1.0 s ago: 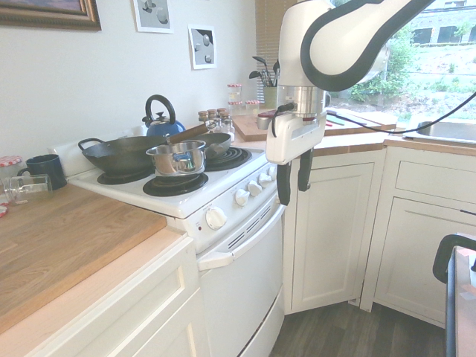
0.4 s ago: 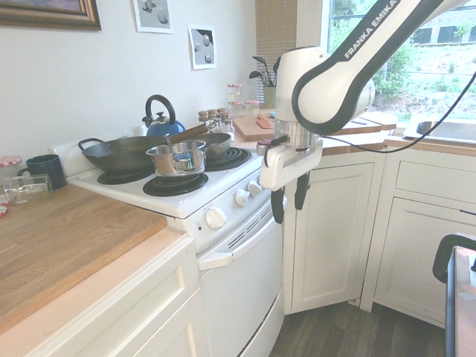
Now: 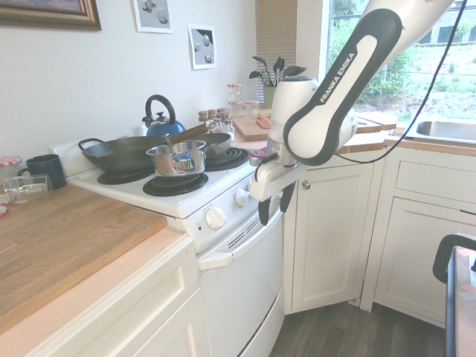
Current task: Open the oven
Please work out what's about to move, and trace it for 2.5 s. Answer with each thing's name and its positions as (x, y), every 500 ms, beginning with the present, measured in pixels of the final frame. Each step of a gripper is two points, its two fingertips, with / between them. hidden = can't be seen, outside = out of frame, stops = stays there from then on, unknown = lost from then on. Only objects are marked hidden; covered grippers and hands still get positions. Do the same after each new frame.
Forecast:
white oven door with handle: (243, 278) (243, 278) (243, 278) (247, 280) (266, 286) (286, 289)
robot gripper with black fingers: (264, 225)/(283, 213) (247, 231)/(263, 217) (239, 242)/(255, 228) (258, 249)/(274, 235) (298, 257)/(310, 242) (326, 263)/(335, 248)

